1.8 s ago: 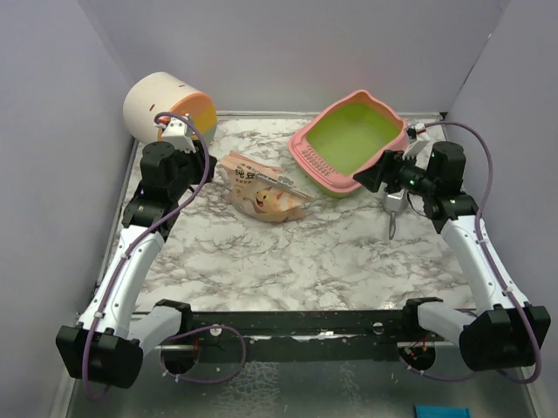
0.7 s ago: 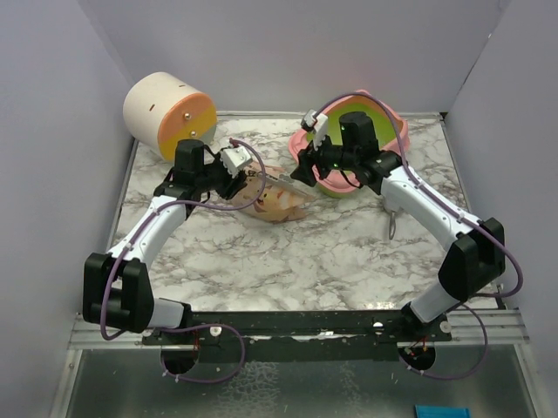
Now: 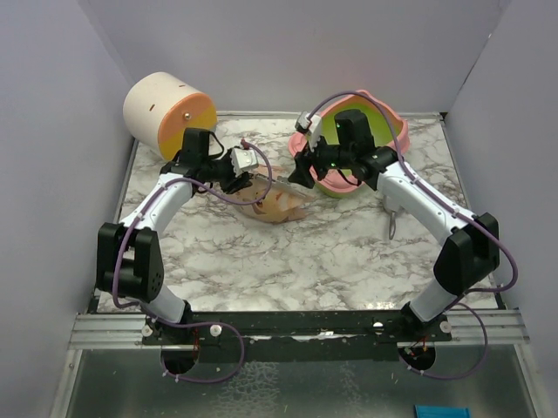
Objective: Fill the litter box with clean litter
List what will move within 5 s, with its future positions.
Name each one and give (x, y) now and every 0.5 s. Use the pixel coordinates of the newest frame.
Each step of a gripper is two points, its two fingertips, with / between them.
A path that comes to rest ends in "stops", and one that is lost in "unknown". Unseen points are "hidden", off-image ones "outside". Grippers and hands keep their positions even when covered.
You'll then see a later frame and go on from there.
long thin bag clip: (284, 186) (284, 187) (284, 188) (288, 190) (305, 219) (318, 243) (321, 248) stops
robot's left gripper: (250, 171)/(253, 183) (251, 179)/(252, 179) (252, 179)/(252, 179) (252, 180)/(252, 180) (251, 172)/(254, 177) (223, 132)/(238, 137) (231, 159)/(238, 157) (237, 160)/(237, 160) (236, 157)/(236, 157) (238, 153)/(238, 153) (239, 151)/(240, 151)
robot's right gripper: (288, 179)/(298, 162) (284, 185)/(291, 172) (277, 192)/(284, 178) (281, 185)/(283, 183) (308, 199)/(309, 197) (315, 237)/(319, 234) (308, 241)/(325, 227) (301, 213)/(314, 203) (281, 185)/(291, 173) (282, 176)/(290, 159) (287, 175)/(288, 174)

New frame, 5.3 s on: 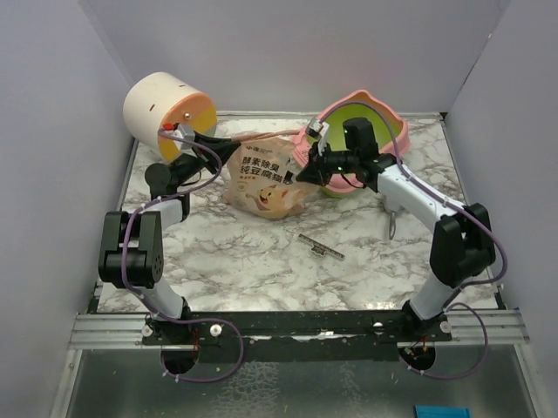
metal scoop: (395, 202) (395, 202) (395, 202) (394, 202) (393, 202) (393, 197) (380, 187) (317, 193) (295, 216) (290, 216) (289, 218)
robot's left gripper: (237, 138)/(238, 140) (239, 131)/(244, 138) (227, 140)/(230, 142) (228, 164)/(233, 166) (230, 175)/(236, 177) (232, 177)/(237, 179) (246, 154)/(253, 157) (236, 167)/(244, 171) (247, 173)/(254, 176) (252, 188)/(258, 194) (257, 195)/(261, 201)
robot's right gripper: (297, 178)/(297, 176) (288, 195)/(288, 193) (301, 186)/(306, 181) (368, 183)/(389, 187) (376, 199)/(396, 205) (386, 198)/(388, 198) (355, 170)/(357, 169) (313, 211)/(314, 209) (288, 229)/(290, 226) (282, 229)/(283, 226) (278, 229)/(280, 227)

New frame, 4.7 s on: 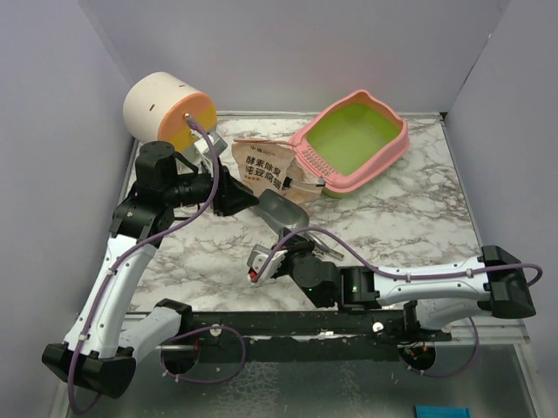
metal scoop: (289, 217) (288, 219) (285, 222) (285, 199) (284, 189) (282, 174) (285, 168) stops
robot's left gripper: (255, 192)/(260, 199) (258, 195)/(263, 201) (264, 199)/(264, 200) (260, 184)/(261, 184) (253, 178)/(253, 178) (249, 164)/(250, 164) (250, 158)/(251, 158) (255, 158)/(256, 158) (256, 157)/(257, 157) (257, 163)/(258, 163) (256, 165)/(256, 165)
robot's right gripper: (281, 229)/(282, 227) (277, 230)/(278, 228) (274, 235)/(275, 233) (289, 225)/(311, 202) (291, 172)/(322, 150) (344, 133)/(356, 135) (345, 174)/(344, 167) (322, 183)/(320, 176) (314, 178)/(313, 174) (310, 172)/(312, 169) (310, 171)/(312, 169)

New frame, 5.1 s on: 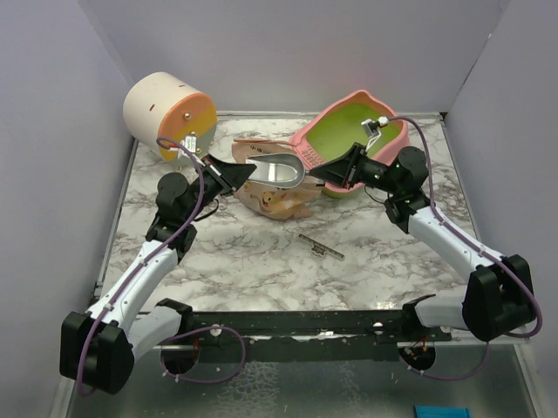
tan cat litter bag: (275, 179) (275, 179) (275, 179) (275, 179) (275, 179) (276, 182) (275, 191) (275, 197) (274, 197) (273, 193) (272, 191)
metal scoop: (287, 172) (304, 145) (332, 153) (346, 163) (335, 165) (325, 165) (310, 180) (300, 190) (294, 192) hidden hidden
robot's left gripper: (255, 165)/(256, 165) (246, 145)/(258, 148) (245, 134)/(258, 149) (252, 114)/(263, 144) (258, 132)/(262, 157) (260, 153)/(260, 154) (256, 171)/(256, 172) (253, 180)/(254, 182) (257, 177)/(257, 178) (260, 167)/(261, 167) (263, 174)/(263, 175)
robot's right gripper: (310, 171)/(311, 170) (322, 149)/(325, 148) (351, 153)/(357, 152) (359, 162)/(366, 161) (349, 162)/(355, 160) (338, 161)/(344, 159) (322, 177)/(327, 175) (301, 191)/(307, 188) (297, 188)/(304, 186) (296, 184)/(303, 183) (287, 184)/(293, 183)

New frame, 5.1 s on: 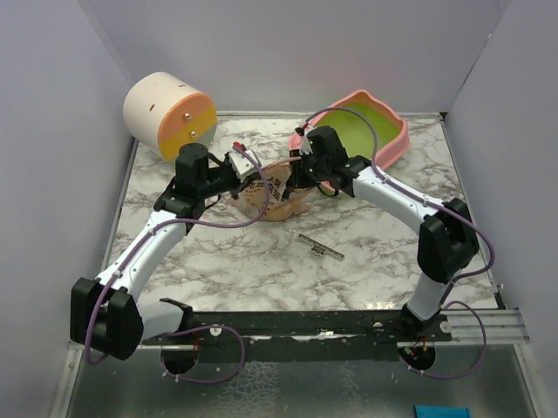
metal scoop: hidden hidden hidden (307, 181) (318, 176) (329, 176) (345, 155) (362, 124) (383, 107) (386, 104) hidden
robot's right gripper: (284, 184)/(290, 183) (283, 186)/(287, 185) (297, 187)/(300, 187) (312, 184)/(314, 185) (334, 172)/(335, 174) (349, 174)/(350, 177) (366, 169)/(366, 172) (383, 122)/(384, 124) (401, 111)/(405, 113) (393, 102)/(400, 102) (380, 104)/(388, 103)

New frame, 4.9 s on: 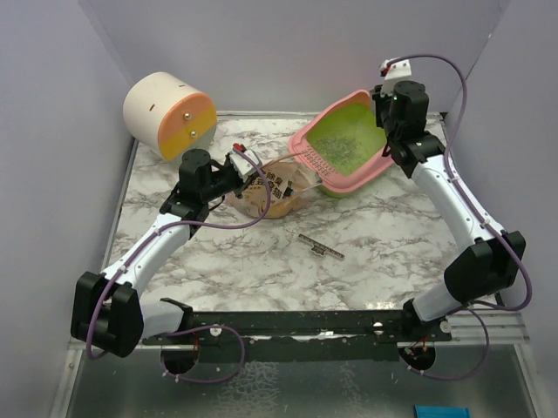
metal scoop: hidden (337, 133) (324, 156) (308, 176) (301, 180) hidden hidden hidden hidden (337, 178) (353, 172)
robot's right gripper: (384, 103)/(392, 101) (365, 109)/(373, 107) (336, 157)/(342, 155) (316, 169)/(322, 167) (300, 173)/(305, 171) (284, 182)/(289, 180) (282, 185)/(286, 185) (298, 181)/(299, 183) (328, 174)/(329, 176) (354, 176)/(355, 179) (375, 173)/(375, 177)

